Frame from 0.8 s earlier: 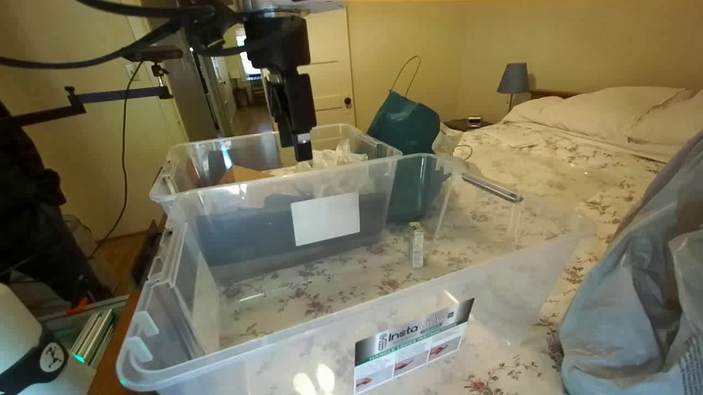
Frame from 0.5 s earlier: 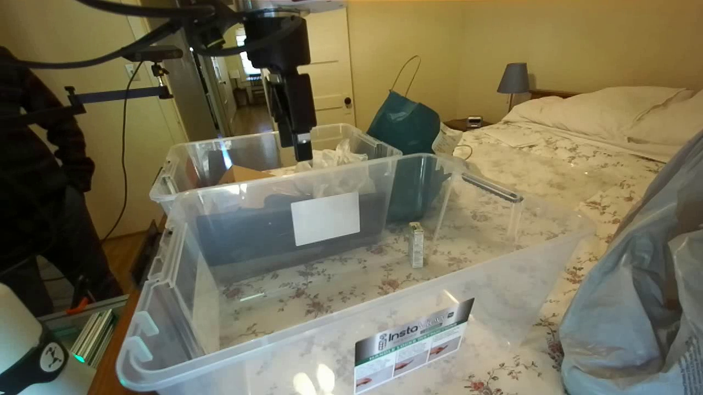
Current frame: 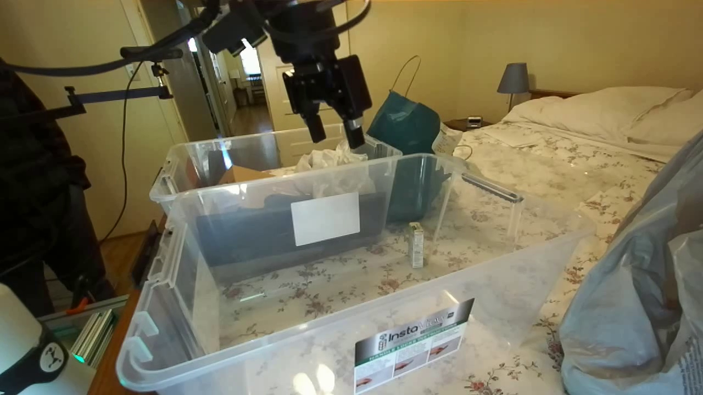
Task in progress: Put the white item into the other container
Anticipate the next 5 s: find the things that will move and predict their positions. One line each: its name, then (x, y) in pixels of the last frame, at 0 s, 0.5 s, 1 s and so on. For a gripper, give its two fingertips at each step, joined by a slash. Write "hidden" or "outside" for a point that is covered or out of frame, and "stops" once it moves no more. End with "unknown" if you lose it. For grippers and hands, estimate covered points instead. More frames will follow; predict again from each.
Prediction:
gripper: (357, 146)/(323, 142) (426, 144)/(373, 151) (433, 146)/(382, 155) (409, 150)/(362, 163) (404, 179)/(359, 191) (430, 196)/(386, 216) (412, 197)/(378, 218) (418, 209)/(384, 229) (428, 225)/(396, 244) (436, 225)/(405, 242) (425, 233)/(406, 243)

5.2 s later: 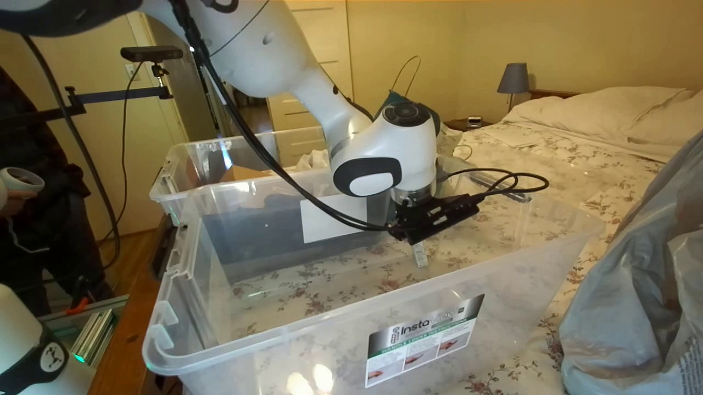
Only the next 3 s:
small white box: (417, 245) (425, 231) (415, 187) (357, 134) (276, 112) (244, 127) hidden
gripper: (422, 237)/(409, 243) (427, 229)/(421, 232) (425, 175)/(418, 179) (362, 109)/(356, 113) (267, 104)/(261, 108) (244, 126)/(239, 131) (274, 140)/(258, 160)

